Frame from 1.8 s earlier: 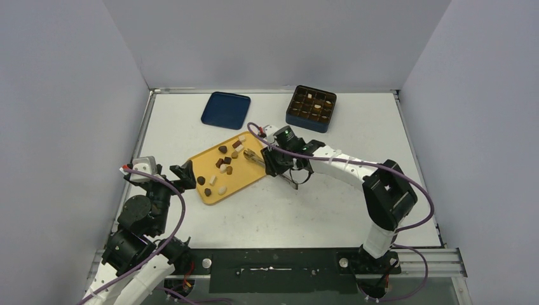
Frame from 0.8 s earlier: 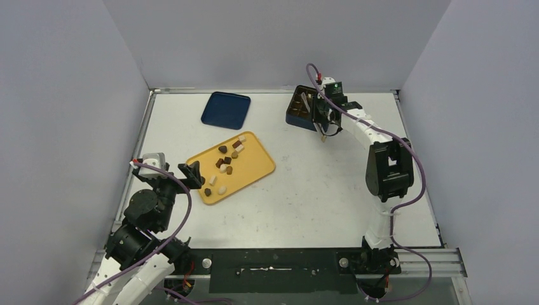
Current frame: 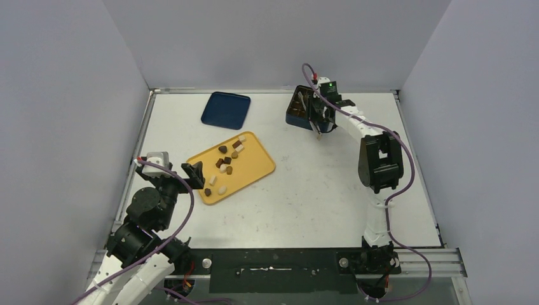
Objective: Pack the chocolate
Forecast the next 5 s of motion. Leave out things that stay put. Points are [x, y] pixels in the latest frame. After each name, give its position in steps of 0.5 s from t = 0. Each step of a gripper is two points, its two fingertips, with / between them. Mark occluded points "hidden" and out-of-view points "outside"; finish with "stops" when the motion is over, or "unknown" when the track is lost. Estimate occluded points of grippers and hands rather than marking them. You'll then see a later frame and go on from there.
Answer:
metal tongs: [310, 115] [310, 116] [309, 112] [287, 135] [273, 154] [263, 169] [255, 181] [254, 180] [254, 177] [268, 160] [293, 131]
ridged caramel chocolate: [229, 170] [229, 170] [229, 170] [229, 170] [229, 170] [229, 170] [229, 170] [228, 169] [228, 162] [246, 142] [279, 109]
robot's left gripper: [173, 162]/[200, 161] [174, 162]/[201, 161] [173, 161]/[200, 160] [172, 161]/[199, 159] [167, 161]/[194, 158] [161, 162]/[188, 158] stops
robot's right gripper: [307, 117]/[312, 117] [306, 117]/[312, 117] [307, 113]/[313, 112] [282, 137]/[289, 135] [258, 167]/[264, 162] [251, 181]/[257, 174] [253, 186]/[258, 180] [252, 184]/[257, 179] [253, 182]/[256, 179] [261, 171]/[264, 168] [295, 130]/[299, 129]

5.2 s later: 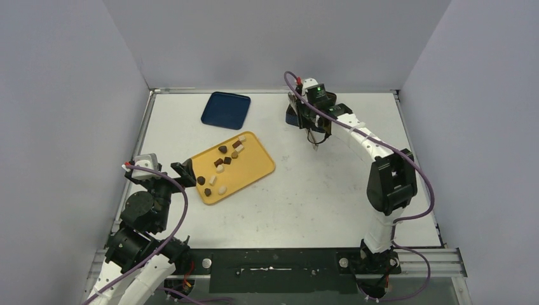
metal tongs: [303, 120] [307, 120] [306, 117] [305, 119] [304, 117] [301, 122] [281, 129] [253, 147] [243, 159] [244, 167] [238, 160]
robot's right gripper: [300, 123]/[305, 121] [304, 124]/[308, 123] [303, 120]/[308, 119] [302, 121]/[308, 120] [301, 119]/[308, 118] [300, 122]/[307, 121] [276, 132]/[283, 130] [252, 149]/[258, 146] [239, 164]/[245, 161] [243, 173]/[249, 169] [237, 163]/[243, 159]

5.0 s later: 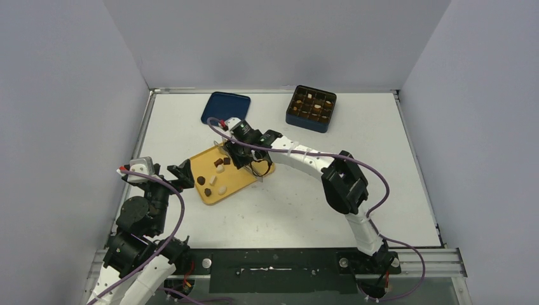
metal tongs: [238, 160] [240, 162] [240, 162] [240, 161] [241, 160] [244, 157] [244, 161] [242, 160] [243, 160] [270, 142] [299, 123]
dark rounded chocolate: [223, 148] [223, 148] [223, 148] [224, 148] [224, 147] [224, 147] [224, 147] [223, 147] [223, 145] [254, 123] [288, 100]
robot's right gripper: [237, 164]/[243, 159] [238, 167]/[244, 163] [238, 167]/[245, 162] [239, 166]/[243, 163] [242, 165]/[245, 163] [243, 161]/[249, 157] [242, 164]/[248, 160] [240, 165]/[245, 161] [243, 166]/[247, 163] [254, 143]/[259, 140] [298, 124]/[303, 123]

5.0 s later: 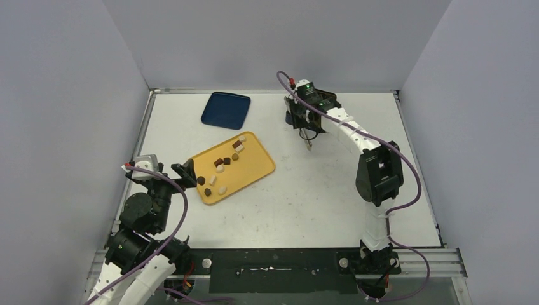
metal tongs: [298, 123] [309, 125] [314, 125] [314, 123] [314, 122] [303, 129] [286, 146] [269, 163] [258, 169] [254, 169] [257, 165]
dark rounded chocolate: [287, 99] [300, 102] [305, 103] [307, 104] hidden hidden hidden [307, 104] stops
robot's right gripper: [296, 125]/[301, 123] [312, 127]/[317, 126] [311, 125]/[317, 125] [310, 126]/[318, 125] [310, 125]/[318, 124] [299, 131]/[306, 130] [270, 160]/[277, 156] [261, 172]/[268, 167] [256, 171]/[262, 166] [252, 171]/[256, 168] [256, 168]/[259, 165]

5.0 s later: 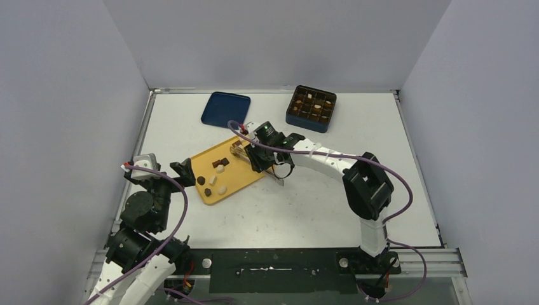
metal tongs: [257, 165] [293, 134] [322, 130] [326, 131] [324, 136] [324, 134] [319, 130] [293, 135] [265, 158] [257, 161] [255, 163]
round caramel chocolate: [234, 150] [276, 112] [314, 108] [318, 110] [317, 115] [316, 116] [314, 116] hidden [314, 116] stops
robot's right gripper: [256, 167]/[260, 164] [289, 135]/[293, 133] [319, 131]/[324, 130] [321, 131]/[326, 131] [320, 133]/[326, 133] [319, 132]/[327, 132] [317, 127]/[325, 127] [289, 136]/[296, 134] [261, 164]/[267, 160] [252, 162]/[260, 158] [249, 169]/[256, 163]

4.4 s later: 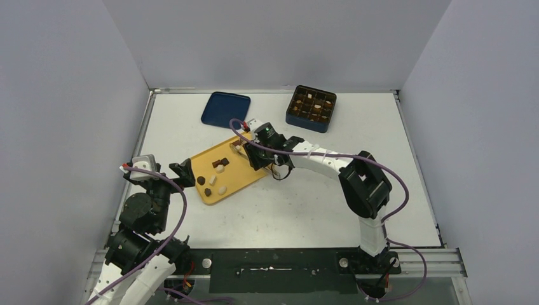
metal tongs: [257, 161] [255, 163] [253, 164] [252, 165] [259, 155] [293, 131] [319, 126] [330, 128] [331, 131] [331, 136] [331, 130]
white rectangular chocolate: [239, 148] [237, 148] [235, 148] [233, 147] [240, 134] [279, 107] [311, 101] [324, 104] [325, 108] [326, 113] [325, 113]
robot's right gripper: [253, 164]/[260, 159] [249, 168]/[257, 163] [249, 170]/[256, 165] [251, 169]/[257, 165] [256, 157]/[261, 154] [289, 131]/[295, 129] [323, 128]/[328, 128] [327, 127]/[333, 128] stops

